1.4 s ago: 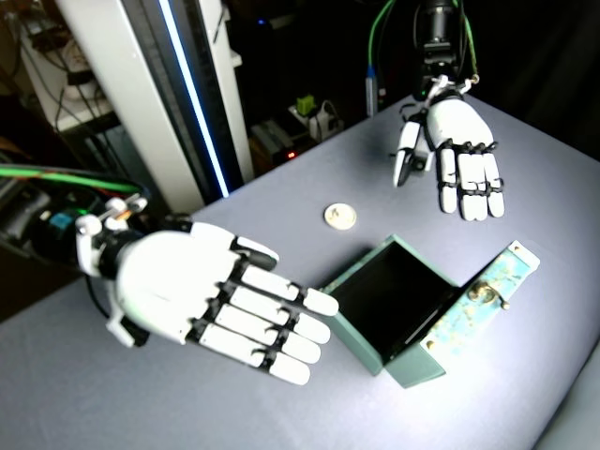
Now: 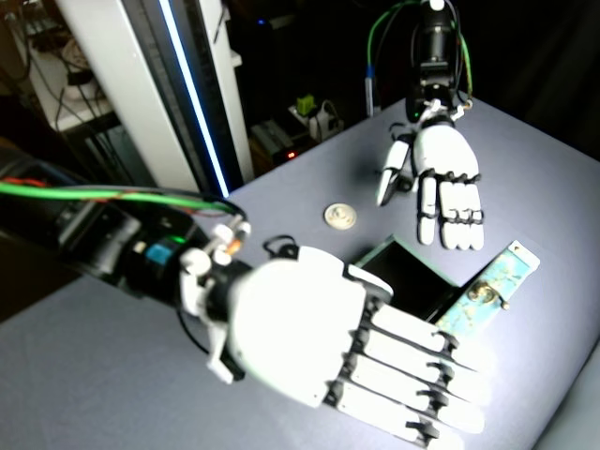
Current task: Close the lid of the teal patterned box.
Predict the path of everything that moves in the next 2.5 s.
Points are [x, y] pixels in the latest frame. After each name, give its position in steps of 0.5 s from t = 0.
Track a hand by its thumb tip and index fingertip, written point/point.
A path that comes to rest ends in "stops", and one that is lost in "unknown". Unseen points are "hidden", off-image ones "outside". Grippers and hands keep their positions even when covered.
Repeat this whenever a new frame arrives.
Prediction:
teal patterned box lid: [461, 314] [456, 310] [433, 295] [416, 290] [398, 289] [395, 289]
left robot hand: [390, 294]/[492, 362] [403, 284]/[491, 361] [400, 252]/[455, 315] [356, 238]/[398, 281] [323, 230]/[366, 283] [290, 223]/[332, 275]
right robot hand: [381, 203]/[427, 243] [375, 207]/[424, 249] [380, 207]/[429, 247] [374, 199]/[421, 235] [378, 195]/[414, 224] [393, 176]/[436, 202]

